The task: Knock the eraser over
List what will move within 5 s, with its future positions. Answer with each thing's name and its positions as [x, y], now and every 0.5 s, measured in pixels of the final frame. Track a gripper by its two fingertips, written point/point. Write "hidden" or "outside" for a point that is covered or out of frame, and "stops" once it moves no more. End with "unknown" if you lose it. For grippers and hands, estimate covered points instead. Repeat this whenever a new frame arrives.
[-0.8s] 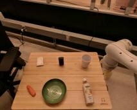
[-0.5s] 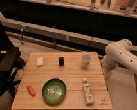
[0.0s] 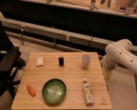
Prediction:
robot's right gripper: [105, 79]/[101, 64] [105, 79]/[101, 64] [105, 79]/[101, 64] [105, 77]/[101, 62] [105, 76]/[101, 61] [105, 75]/[101, 60] [105, 74]/[101, 59] [105, 73]/[101, 58] [104, 71]/[100, 57] [104, 70]/[100, 56] [104, 69]/[100, 55]

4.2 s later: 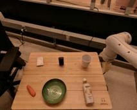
robot's right gripper: [104, 71]/[100, 57] [104, 70]/[100, 56] [104, 69]/[100, 55] [104, 68]/[100, 54] [103, 67]/[99, 53] [103, 66]/[99, 53] [103, 66]/[99, 52] [103, 65]/[98, 52] [102, 65]/[98, 51] [102, 64]/[97, 51] [101, 64]/[97, 50]

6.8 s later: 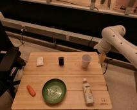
robot's right gripper: [99, 63]/[95, 50] [99, 63]/[94, 50] [98, 62]/[94, 50] [91, 58]/[88, 53] [80, 55]/[80, 54] [80, 55]/[79, 54] [77, 55]/[77, 54] [78, 55]/[77, 54] [77, 55]/[76, 54] [75, 55]/[74, 55] [73, 55]/[73, 55]

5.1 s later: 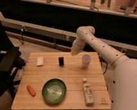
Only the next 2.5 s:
robot's right gripper: [73, 55]/[73, 55] [71, 56]/[71, 55] [70, 57]/[69, 56] [69, 58]/[68, 57] [67, 58]/[66, 58] [66, 59]/[65, 58]

